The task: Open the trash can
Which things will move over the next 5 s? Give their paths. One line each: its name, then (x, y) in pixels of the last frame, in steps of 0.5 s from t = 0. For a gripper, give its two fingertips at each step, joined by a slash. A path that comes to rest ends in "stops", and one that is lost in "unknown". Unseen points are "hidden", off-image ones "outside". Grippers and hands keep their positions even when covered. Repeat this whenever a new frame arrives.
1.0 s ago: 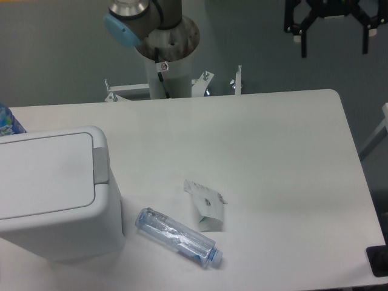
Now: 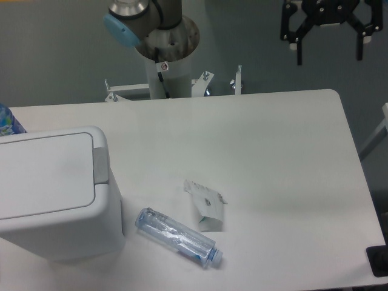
gripper: (360, 56)/(304, 62) (322, 81)/(270, 88) (242, 120)/(194, 121) (191, 140)/(146, 138) (172, 154)/(128, 151) (157, 162)/(112, 159) (150, 167)/(105, 163) (147, 170)/(103, 166) stops

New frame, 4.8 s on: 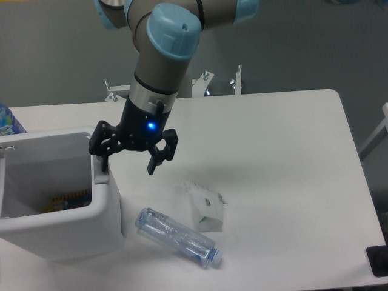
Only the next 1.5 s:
gripper: (149, 172)/(105, 169) (152, 168)/(104, 164) (221, 153)/(174, 162) (258, 138)/(213, 140)

